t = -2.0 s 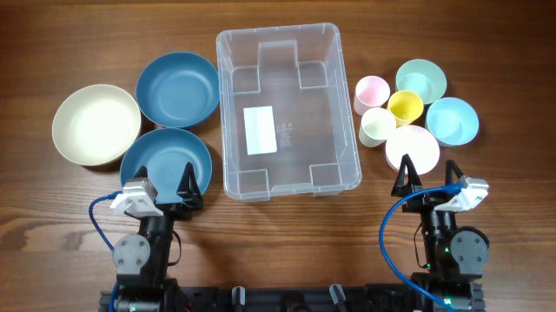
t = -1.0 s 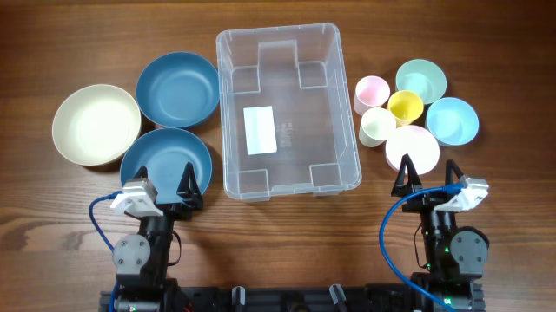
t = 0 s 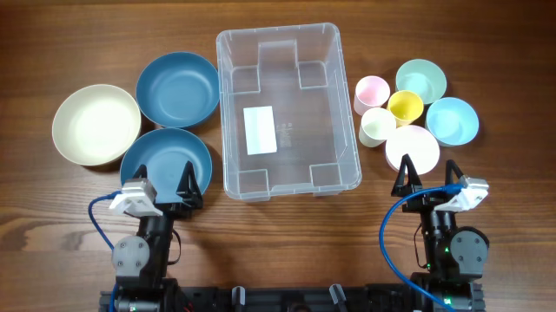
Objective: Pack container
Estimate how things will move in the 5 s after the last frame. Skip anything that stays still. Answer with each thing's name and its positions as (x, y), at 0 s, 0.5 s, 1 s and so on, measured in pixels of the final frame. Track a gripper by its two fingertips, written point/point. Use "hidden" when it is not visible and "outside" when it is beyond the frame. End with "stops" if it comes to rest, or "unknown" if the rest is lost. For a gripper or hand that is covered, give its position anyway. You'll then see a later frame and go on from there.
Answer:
large cream bowl: (96, 125) (96, 125) (96, 125) (96, 125) (96, 125) (96, 125) (96, 125) (96, 125) (96, 124) (85, 117) (100, 93)
robot's left gripper: (145, 166)/(188, 162) (76, 150)/(128, 136) (24, 46)/(86, 16) (14, 20)/outside outside outside/(12, 117) (30, 154)/(54, 126) (47, 149)/(70, 127) (65, 159)/(80, 141) (73, 153)/(73, 153) (22, 99)/(22, 99)

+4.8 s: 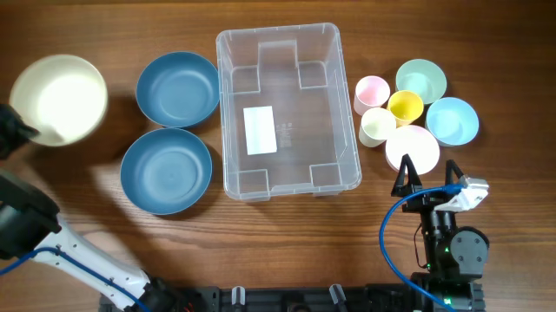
large cream bowl: (59, 100) (160, 84) (262, 68) (297, 76) (288, 94) (285, 101) stops
robot's left gripper: (35, 131)/(36, 131) (119, 30)/(119, 30) (258, 49)/(259, 50) (255, 72)/(255, 72) (243, 76)/(267, 79) (141, 23)/(173, 14) (110, 91)/(137, 76) (123, 102)/(149, 89) (121, 97)/(147, 85) (140, 97)/(163, 88) (154, 93)/(158, 92)

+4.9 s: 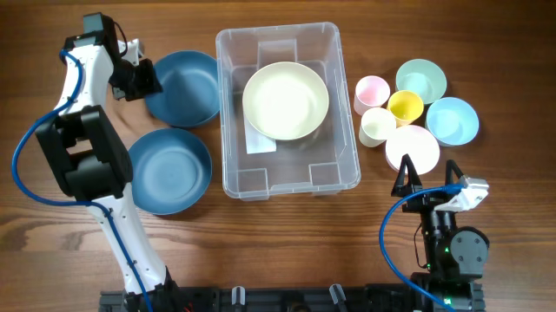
large dark blue bowl: (183, 88) (186, 83) (159, 52) (230, 58) (281, 68) (288, 83) (287, 99) stops
robot's left gripper: (152, 94)/(162, 90) (154, 94)/(154, 94) (119, 72)/(119, 71) (190, 49)/(191, 49) (241, 64)/(241, 64) (246, 64)/(248, 64) (219, 67)/(243, 66) (111, 99)/(137, 83) (127, 163)/(156, 143) (120, 166)/(154, 145) (123, 167)/(151, 151)

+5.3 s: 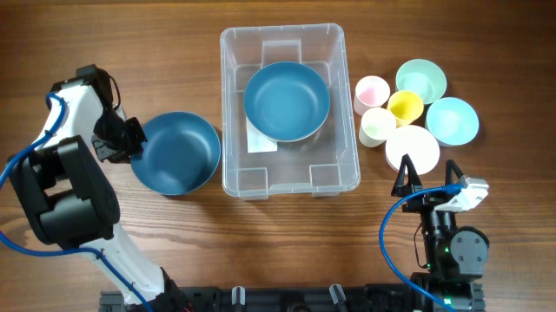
large dark blue bowl: (175, 153) (166, 135) (144, 66) (221, 53) (269, 57) (284, 69) (288, 100) stops
robot's left gripper: (133, 162)/(141, 158) (135, 156)/(135, 156) (99, 89)/(99, 89) (182, 61)/(183, 61) (225, 65)/(225, 65) (229, 68)/(247, 67) (213, 58)/(238, 55) (73, 77)/(107, 48) (58, 92)/(88, 58) stops
robot's right gripper: (407, 156)/(448, 161) (407, 156)/(448, 161) (407, 156)/(448, 161) (407, 156)/(448, 161) (407, 156)/(448, 161) (407, 156)/(448, 161) (407, 156)/(448, 161) (407, 156)/(448, 161) (407, 156)/(448, 161) (410, 155)/(451, 160) (468, 138)/(515, 161)

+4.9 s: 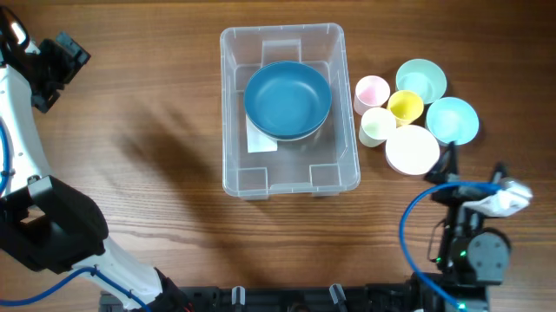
small pale pink bowl: (413, 150) (413, 150) (413, 150) (413, 150) (413, 150) (413, 150) (413, 150) (408, 153) (411, 141) (420, 117) (311, 122)
robot's right gripper: (456, 142)/(503, 162) (465, 112)/(502, 139) (438, 126)/(471, 151) (442, 141)/(471, 167) (446, 144)/(473, 168) (421, 146)/(448, 165) (417, 152)/(437, 165) (424, 166)/(428, 169) (427, 179)/(427, 179) (457, 138)/(457, 138) (337, 121)/(337, 121)

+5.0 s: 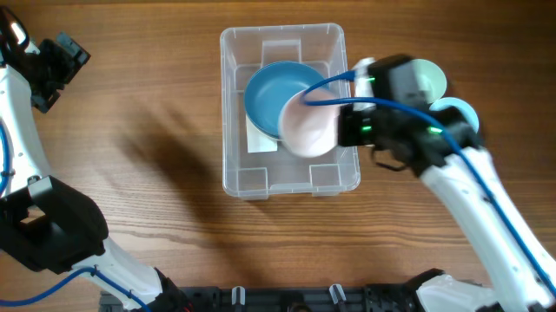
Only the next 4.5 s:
small pale pink bowl: (311, 122) (274, 145) (270, 150) (268, 154) (266, 158) (263, 162) stops
robot's right gripper: (337, 121)/(337, 121) (300, 136)/(300, 136) (296, 144)/(297, 144) (284, 144)/(294, 142) (342, 108)/(357, 108) (521, 110)/(553, 130) (510, 120)/(534, 137) (472, 131)/(490, 141) (463, 134)/(469, 138) (471, 148)/(471, 148)

